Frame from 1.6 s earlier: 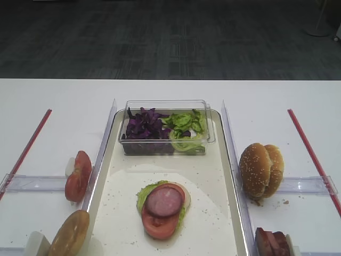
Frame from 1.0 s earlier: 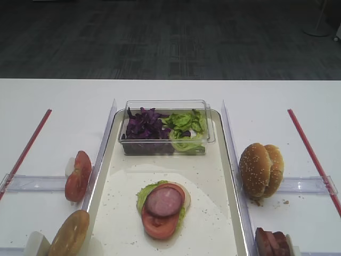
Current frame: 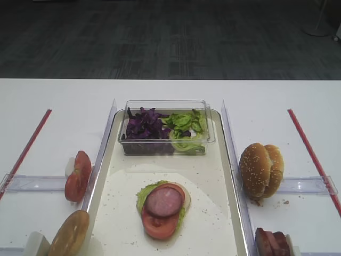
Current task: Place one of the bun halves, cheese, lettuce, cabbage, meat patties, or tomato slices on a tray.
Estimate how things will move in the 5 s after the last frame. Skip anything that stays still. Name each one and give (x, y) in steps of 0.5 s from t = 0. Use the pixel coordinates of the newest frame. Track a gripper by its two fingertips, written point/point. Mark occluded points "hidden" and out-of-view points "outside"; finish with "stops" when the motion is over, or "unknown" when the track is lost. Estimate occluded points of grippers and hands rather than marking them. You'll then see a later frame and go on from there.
robot's left gripper: outside outside (7, 90)/(35, 90) (30, 109)/(54, 108) (37, 115)/(61, 115) (78, 99)/(100, 102) (107, 102)/(128, 107) (132, 111)/(152, 117) (135, 110)/(155, 116) (140, 101)/(158, 107) (143, 110)/(160, 116)

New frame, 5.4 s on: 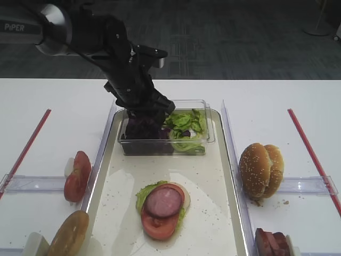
purple cabbage pieces: (145, 123) (145, 126) (145, 127) (145, 128) (145, 128) (144, 124) (142, 116) (139, 112) (139, 121) (138, 110) (154, 112)
robot's left gripper: (146, 116)/(162, 122) (148, 124)/(163, 129) (150, 126)/(161, 130) (155, 127)/(157, 128) (155, 128)/(155, 128) (150, 126)/(150, 126) (151, 109)/(151, 109) (149, 108)/(149, 108) (147, 120)/(147, 120) (148, 108)/(148, 108) (159, 106)/(159, 106)

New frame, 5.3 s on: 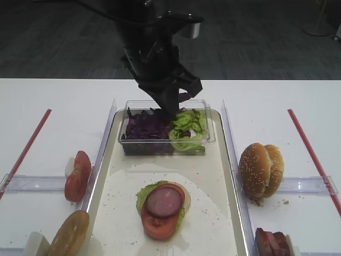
purple cabbage pieces: (164, 114) (169, 136) (157, 168) (149, 188) (153, 186) (156, 189) (157, 194) (156, 198) stops
robot's left gripper: (174, 112)/(174, 112) (181, 131)/(181, 131) (173, 172)/(173, 172) (163, 188)/(163, 188) (165, 186)/(165, 186) (170, 191)/(170, 191) (171, 192)/(171, 192) (167, 200)/(167, 200) (167, 201)/(167, 201) (167, 200)/(171, 204) (164, 198)/(173, 207)

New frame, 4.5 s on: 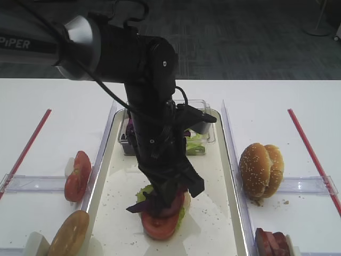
robot's left gripper: (167, 201)/(171, 204) (164, 198)/(173, 207) (160, 195)/(177, 211) (154, 195)/(175, 215) (152, 195)/(173, 216) (175, 152)/(197, 170) (174, 147)/(197, 165) (148, 123)/(169, 137) (100, 103)/(122, 110) (54, 93)/(77, 97) (37, 91)/(61, 95)

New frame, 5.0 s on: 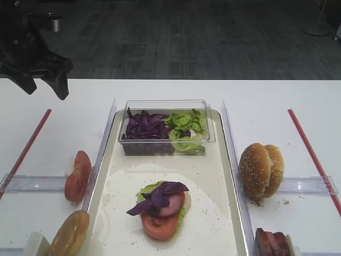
robot's left gripper: (37, 91)/(61, 95) (33, 91)/(57, 96) (30, 82)/(54, 87) (12, 85)/(39, 91) outside/(9, 121) outside outside outside stops

